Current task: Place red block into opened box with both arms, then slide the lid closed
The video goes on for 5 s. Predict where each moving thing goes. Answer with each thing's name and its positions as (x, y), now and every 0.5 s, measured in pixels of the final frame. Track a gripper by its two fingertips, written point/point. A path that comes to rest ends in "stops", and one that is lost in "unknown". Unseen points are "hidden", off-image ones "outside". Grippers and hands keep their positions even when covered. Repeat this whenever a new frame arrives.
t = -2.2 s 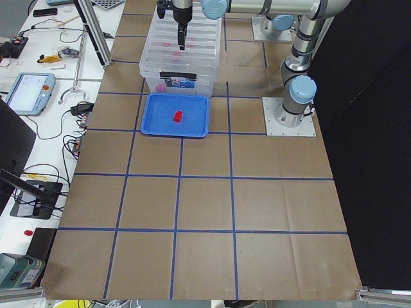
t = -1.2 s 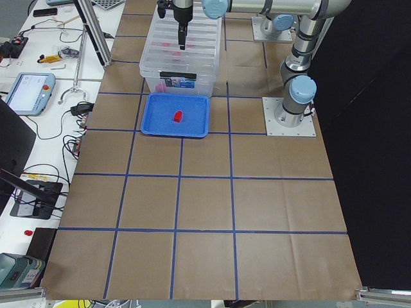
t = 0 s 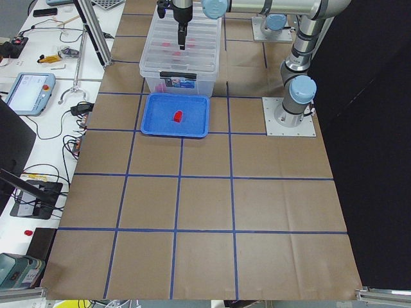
clear ribbed plastic lid: (184, 37) (184, 37) (184, 37) (184, 32) (185, 28) (186, 24) (186, 20) (187, 17) stops
robot's left gripper: (183, 49)/(185, 35) (182, 49)/(185, 35) (182, 49)/(185, 35) (182, 49)/(185, 35) (182, 50)/(185, 36) (178, 50)/(185, 38) (173, 53)/(186, 43) (166, 59)/(183, 52) (161, 75)/(180, 69) (163, 88)/(182, 85) (165, 99)/(183, 99)
robot's right gripper: outside (198, 1)/outside (196, 4)/outside (195, 2)/outside outside outside outside outside outside outside outside

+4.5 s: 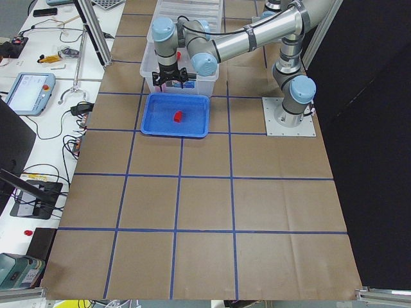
red block: (178, 116) (178, 116) (178, 116) (178, 116) (178, 116) (175, 112) (176, 96) (179, 73) stops
robot's left gripper: (163, 88)/(182, 85) (165, 99)/(183, 99) (167, 112)/(184, 112) (169, 115)/(185, 116) (172, 117)/(184, 118) (173, 115)/(179, 116) (173, 103)/(180, 104) (177, 75)/(184, 76) (177, 62)/(184, 62) (177, 67)/(183, 68) (178, 76)/(184, 76)

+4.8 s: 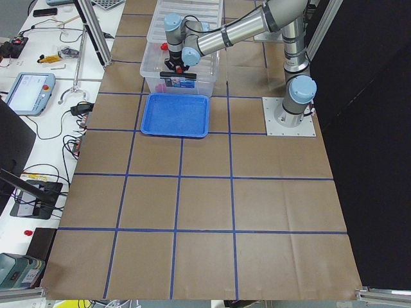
robot's left gripper: (178, 74)/(184, 74) (179, 78)/(184, 78) (176, 79)/(186, 79) (174, 65)/(190, 64) (172, 48)/(189, 45) (171, 44)/(186, 36) (172, 44)/(180, 34) (174, 47)/(180, 36) stops

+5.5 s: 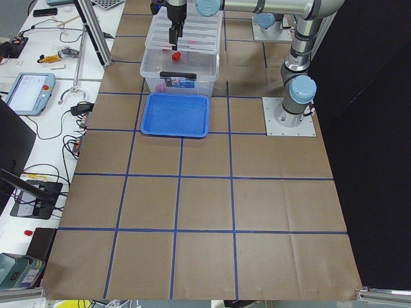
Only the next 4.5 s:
clear ribbed plastic lid: (186, 20) (186, 24) (185, 28) (184, 31) (184, 34) (184, 36) stops
robot's right gripper: outside outside outside outside outside (199, 1)/outside outside outside stops

